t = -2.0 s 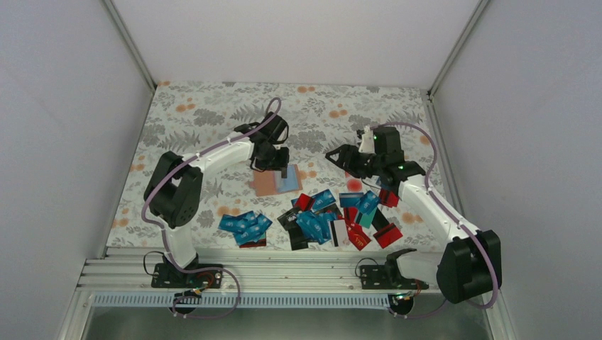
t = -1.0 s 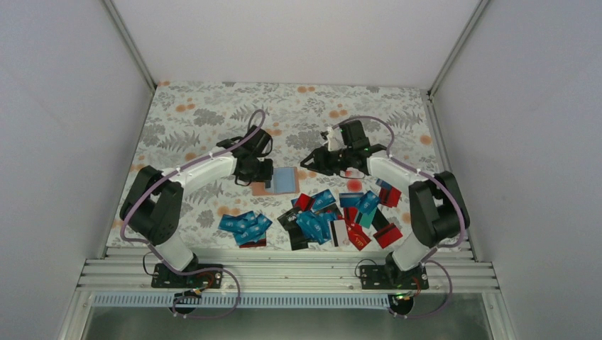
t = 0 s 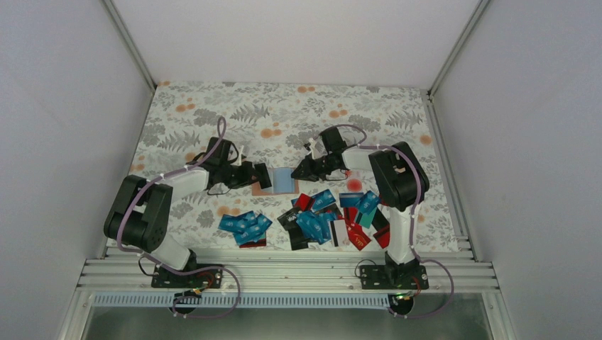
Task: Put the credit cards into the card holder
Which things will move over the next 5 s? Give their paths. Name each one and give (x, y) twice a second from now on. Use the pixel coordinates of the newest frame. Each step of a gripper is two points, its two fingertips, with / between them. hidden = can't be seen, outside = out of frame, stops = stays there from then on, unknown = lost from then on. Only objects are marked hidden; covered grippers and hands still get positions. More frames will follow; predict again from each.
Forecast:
black credit card: (263, 176) (266, 175) (266, 175) (266, 177) (266, 177) (268, 177) (270, 178) (273, 179) (277, 181) (280, 182) (284, 182)
robot's left gripper: (261, 177)/(261, 177) (264, 177)/(264, 177) (264, 177)/(264, 177) (264, 178)/(264, 178) (264, 178)/(264, 177) (267, 178)/(268, 177) (267, 179)/(267, 179) (271, 181)/(271, 181) (275, 183)/(275, 183) (277, 184)/(278, 183) (281, 184)/(282, 183)

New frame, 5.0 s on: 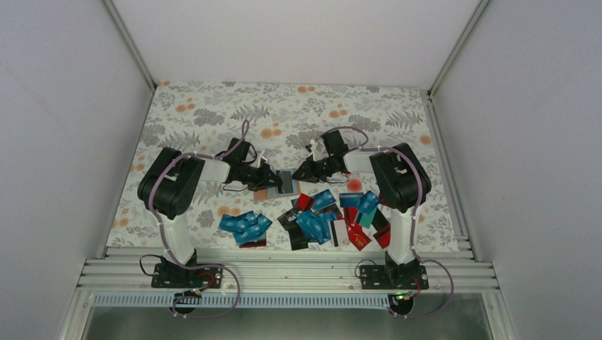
black credit card: (284, 182) (284, 182) (282, 184) (277, 186) (277, 186) (277, 186) (278, 185) (280, 184) (277, 185) (267, 186) (263, 187)
robot's left gripper: (281, 184)/(282, 183) (281, 185)/(285, 183) (276, 186)/(288, 180) (265, 184)/(281, 179) (266, 182)/(269, 182) (268, 187)/(269, 187) (270, 189)/(270, 189) (272, 188)/(273, 188) (271, 188)/(271, 188) (252, 177)/(253, 177) (247, 182)/(247, 182)
robot's right gripper: (293, 178)/(295, 178) (293, 178)/(295, 179) (294, 177)/(298, 179) (293, 175)/(298, 177) (288, 178)/(293, 180) (283, 181)/(288, 182) (282, 182)/(287, 183) (282, 182)/(289, 184) (273, 179)/(280, 180) (257, 182)/(264, 183) (255, 186)/(262, 187)

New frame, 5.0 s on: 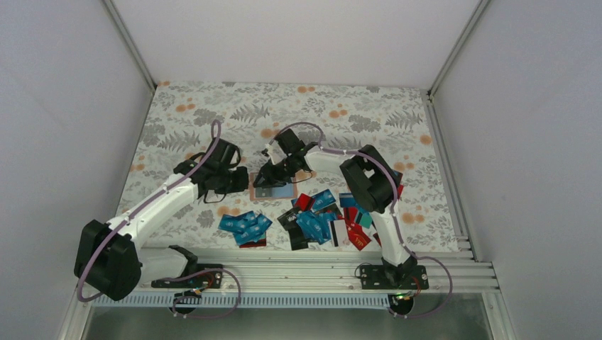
white card with black stripe: (340, 233) (340, 233) (340, 233) (340, 233) hidden hidden hidden (306, 194) (299, 174) (297, 172) (291, 173)
robot's left gripper: (247, 183)/(247, 182) (241, 196)/(249, 195) (269, 214)/(280, 215) (292, 209)/(302, 212) (286, 212)/(297, 215) (286, 212)/(296, 215) (285, 200)/(296, 201) (282, 182)/(292, 181) (287, 175)/(293, 176) stops
robot's right gripper: (254, 186)/(262, 187) (266, 189)/(275, 188) (302, 216)/(321, 216) (325, 233)/(355, 234) (327, 240)/(349, 240) (328, 241)/(344, 240) (318, 230)/(335, 230) (299, 199)/(315, 197) (290, 189)/(306, 185) (289, 188)/(305, 184) (285, 186)/(311, 180)

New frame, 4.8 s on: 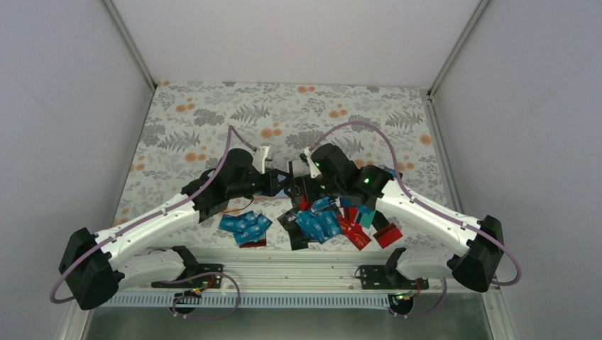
white card with black stripe: (296, 172) (280, 175) (261, 169) (254, 166) (259, 171) (264, 175) (267, 179) (268, 181) (270, 183) stops
robot's left gripper: (291, 177)/(292, 177) (282, 176)/(282, 176) (262, 165)/(262, 165) (254, 170)/(255, 170) (261, 179)/(262, 178) (263, 179)/(264, 179) (263, 179)/(264, 179) (264, 180)/(264, 180) (266, 183)/(266, 183) stops
robot's right gripper: (285, 189)/(309, 182) (287, 181)/(313, 175) (290, 165)/(314, 161) (293, 159)/(315, 157) (286, 169)/(304, 170) (284, 172)/(301, 175) (284, 175)/(301, 177) (284, 177)/(300, 179) (286, 183)/(302, 186) stops

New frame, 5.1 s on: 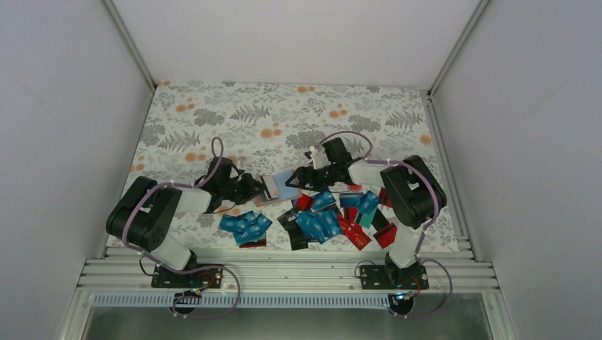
white card with black stripe: (270, 187) (273, 188) (276, 189) (281, 186) (284, 184) (288, 182) (290, 184) stops
robot's left gripper: (265, 187)/(266, 187) (269, 189)/(269, 189) (272, 189)/(272, 189) (276, 187)/(276, 187) (279, 184)/(280, 184) (283, 182)/(283, 182) (285, 184)/(286, 184) (289, 187)/(290, 187) (292, 190)/(298, 185) (284, 187)/(299, 179) (273, 186)/(287, 183)

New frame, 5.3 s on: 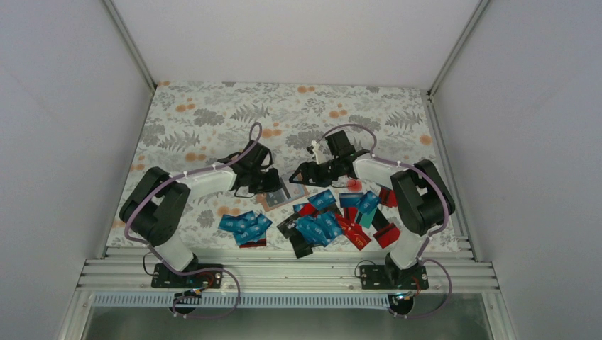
robot's left gripper: (279, 186)/(281, 186) (282, 188)/(283, 187) (284, 187)/(285, 187) (285, 186)/(285, 186) (282, 186)/(282, 185) (245, 178)/(247, 178) (250, 175)/(252, 175) (278, 192)/(283, 194) (288, 215)/(293, 217) (295, 228)/(299, 230) (295, 232)/(298, 233)
robot's right gripper: (290, 180)/(303, 183) (289, 181)/(303, 183) (289, 181)/(302, 184) (286, 184)/(300, 186) (280, 183)/(293, 185) (254, 188)/(268, 187) (259, 184)/(275, 181) (303, 214)/(326, 212) (298, 248)/(316, 254) (303, 253)/(316, 261) (303, 251)/(313, 257)

